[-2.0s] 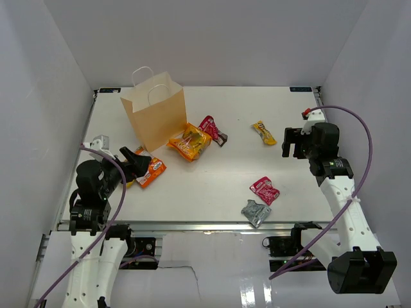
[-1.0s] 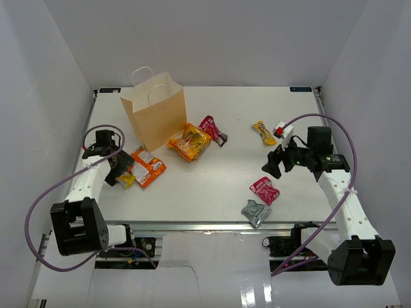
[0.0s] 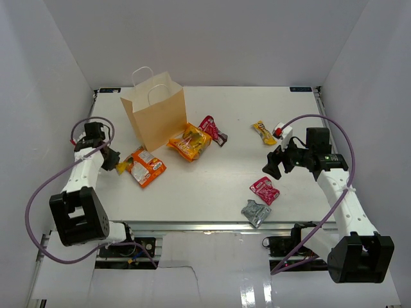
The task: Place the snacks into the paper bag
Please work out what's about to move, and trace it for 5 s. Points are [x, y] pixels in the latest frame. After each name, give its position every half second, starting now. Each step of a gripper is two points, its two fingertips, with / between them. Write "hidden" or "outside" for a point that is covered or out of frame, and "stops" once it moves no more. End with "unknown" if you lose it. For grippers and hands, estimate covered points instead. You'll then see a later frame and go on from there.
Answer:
small yellow candy packet: [116, 165] [114, 94] [136, 73] [150, 91] hidden hidden hidden hidden hidden hidden hidden
silver snack pouch: [256, 213] [256, 213] [256, 213] [256, 213] [256, 213] [256, 213] [255, 215] [251, 208] [237, 186] [228, 176] [225, 175]
robot's left gripper: [114, 166]/[115, 164] [113, 99]/[114, 97] [138, 79]/[140, 78] [139, 86]/[147, 84] [128, 83]/[149, 79] [145, 138]/[162, 138] [157, 166]/[168, 159] [167, 172]/[176, 162] [198, 187]/[210, 180] [222, 175]/[230, 173] [225, 176]/[228, 175]
robot's right gripper: [263, 169]/[276, 155] [263, 170]/[275, 156] [263, 169]/[275, 156] [262, 170]/[274, 156] [260, 181]/[265, 164] [257, 217]/[252, 195] [254, 213]/[256, 193] [251, 205]/[251, 201] [237, 181]/[238, 180] [225, 171]/[225, 170] [227, 172]/[230, 161]

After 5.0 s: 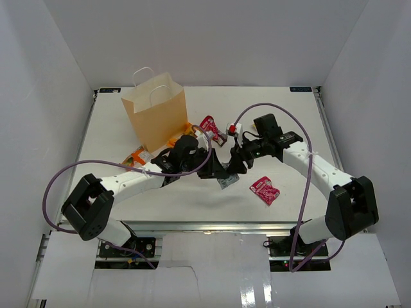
silver snack pouch: [226, 176] [206, 154] [158, 69] [152, 81] hidden hidden hidden hidden hidden hidden hidden
yellow M&M's packet: [264, 133] [264, 133] [264, 133] [264, 133] [264, 133] [263, 133] [264, 138] [241, 157] [228, 168] [226, 167] [209, 151]
robot's left gripper: [225, 175]/[228, 175] [209, 159]/[212, 159] [157, 65]/[162, 66] [148, 80]/[153, 81] [135, 79]/[156, 84] [122, 101]/[146, 100] [160, 159]/[170, 149] [194, 170]/[203, 158] [214, 168]/[224, 157] [219, 165]/[222, 162] [207, 155]/[210, 154]
robot's right gripper: [226, 172]/[229, 163] [238, 156]/[244, 143] [245, 157]/[253, 144] [251, 154]/[259, 142] [261, 148]/[276, 142] [262, 135]/[273, 130] [263, 139]/[269, 137] [243, 158]/[246, 153] [226, 172]/[229, 167] [224, 170]/[226, 164] [225, 166]/[230, 149]

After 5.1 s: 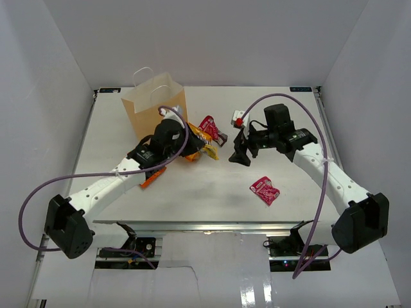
yellow M&M's packet: [205, 148] [151, 67] [153, 83] hidden hidden hidden hidden hidden hidden hidden hidden
red snack pouch: [265, 191] [265, 191] [265, 191] [265, 191] [265, 191] [263, 189] [251, 173] [245, 170] [235, 158] [202, 115] [158, 64]
robot's left gripper: [201, 144]/[203, 143] [146, 62]/[150, 62] [145, 77]/[149, 77] [131, 76]/[155, 73] [140, 120]/[158, 118] [181, 157]/[191, 150] [221, 180]/[234, 173] [237, 174]/[245, 171] [234, 168]/[235, 168] [191, 99]/[193, 100] [155, 66]/[158, 67]
robot's right gripper: [229, 159]/[234, 142] [235, 171]/[240, 155] [240, 173]/[245, 157] [249, 182]/[257, 168] [268, 197]/[278, 182] [268, 195]/[271, 190] [255, 179]/[257, 175] [245, 178]/[246, 173] [243, 178]/[247, 164] [243, 162]/[248, 145] [243, 167]/[247, 150]

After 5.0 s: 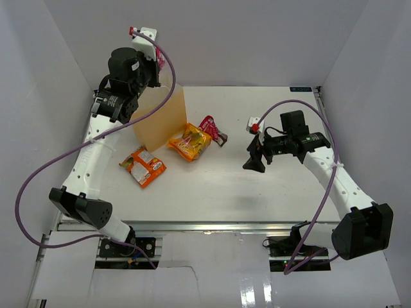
red snack pouch: [158, 60] [161, 101] hidden hidden hidden hidden hidden hidden hidden hidden hidden
red snack pouch: [209, 128] [209, 128] [209, 128] [209, 128] [215, 131] [222, 143] [227, 155] [224, 160] [210, 151] [158, 80] [150, 73]
robot's left gripper: [156, 66]/[158, 67] [150, 78]/[162, 81] [141, 73]/[164, 73] [137, 146]/[154, 141] [170, 161]/[181, 152] [200, 170]/[210, 161] [214, 167]/[224, 161] [221, 166]/[223, 165] [208, 160]/[208, 160] [155, 83]/[155, 83] [145, 80]/[146, 80]
robot's right gripper: [243, 166]/[247, 150] [240, 161]/[247, 148] [221, 128]/[231, 118] [210, 127]/[220, 121] [216, 130]/[217, 129] [230, 138]/[231, 138] [228, 153]/[228, 152] [225, 157]/[225, 157] [225, 156]/[229, 145] [228, 154]/[232, 142] [229, 156]/[234, 144]

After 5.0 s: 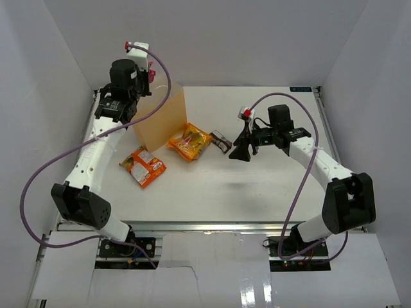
dark brown candy bar: [221, 142] [221, 142] [222, 142] [227, 144] [225, 155] [217, 162] [209, 158] [176, 121] [153, 132] [158, 153] [159, 155]
robot's left gripper: [145, 79]/[145, 79] [130, 78]/[153, 79] [134, 132]/[153, 130] [170, 161]/[180, 152] [199, 169]/[210, 159] [214, 160]/[222, 152] [209, 156]/[213, 154] [167, 86]/[174, 86] [141, 65]/[150, 67] [137, 79]/[148, 81] [139, 151]/[158, 150]
robot's right gripper: [229, 156]/[233, 144] [218, 146]/[227, 135] [221, 148]/[230, 137] [229, 145]/[230, 144] [229, 158]/[230, 157] [220, 163]/[221, 163] [220, 169]/[223, 156] [223, 161]/[226, 147] [223, 164]/[226, 150] [223, 166]/[226, 152] [224, 168]/[226, 154]

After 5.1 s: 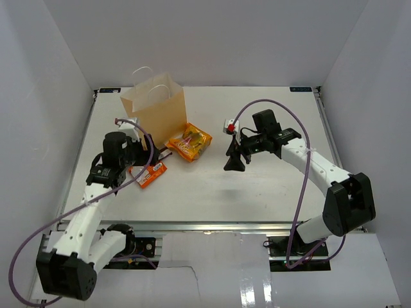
dark brown candy bar: [159, 155] [159, 155] [159, 155] [159, 157] [156, 149] [153, 112] [153, 69] hidden hidden hidden hidden
large yellow-orange snack bag: [189, 142] [189, 142] [189, 142] [189, 142] [189, 142] [189, 142] [189, 142] [189, 142] [189, 142] [189, 141] [208, 146]
robot's left gripper: [141, 152]/[159, 151] [145, 147]/[162, 153] [150, 150]/[162, 155] [153, 158]/[159, 160] [155, 153]/[155, 153] [144, 115]/[144, 115] [148, 76]/[148, 76] [131, 72]/[155, 79] [116, 119]/[138, 115] [139, 161]/[151, 151] [162, 170]/[172, 158]
robot's right gripper: [224, 168]/[226, 154] [226, 169]/[228, 155] [227, 169]/[230, 156] [227, 169]/[230, 155] [228, 168]/[231, 155] [228, 168]/[231, 155] [228, 167]/[231, 154] [218, 156]/[226, 147] [198, 143]/[210, 146] [200, 144]/[203, 146] [218, 150]/[218, 150]

